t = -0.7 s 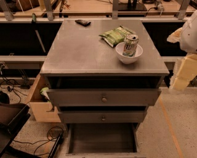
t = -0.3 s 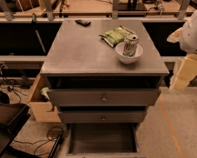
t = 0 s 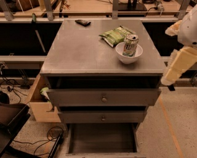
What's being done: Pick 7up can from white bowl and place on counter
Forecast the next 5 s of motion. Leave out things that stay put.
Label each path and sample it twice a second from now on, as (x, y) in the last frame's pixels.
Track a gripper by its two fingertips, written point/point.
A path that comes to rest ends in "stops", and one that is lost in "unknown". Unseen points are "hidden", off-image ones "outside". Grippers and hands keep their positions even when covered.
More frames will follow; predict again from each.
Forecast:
robot gripper: (165, 83)/(166, 32) (151, 70)/(162, 27) (139, 56)/(157, 19) (132, 45)/(155, 12) (129, 44)/(153, 13) (124, 43)/(148, 17) (123, 45)/(146, 23) (121, 47)/(142, 29) (122, 44)/(136, 32) (122, 42)/(131, 33) (121, 41)/(129, 31)

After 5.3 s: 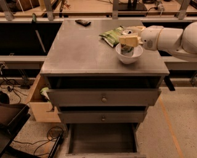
7up can: (127, 43) (115, 29) (101, 21) (86, 17) (81, 15) (72, 24) (65, 33) (62, 38) (61, 42) (60, 42) (59, 43)
robot gripper: (119, 39)/(127, 29) (105, 26)/(114, 13) (90, 17)/(99, 5) (74, 10)/(83, 1) (69, 8)/(77, 0) (60, 18)/(69, 9) (54, 27)/(63, 18) (51, 32)/(60, 25) (50, 36)/(59, 29) (49, 36)/(59, 29) (47, 37)/(58, 28)

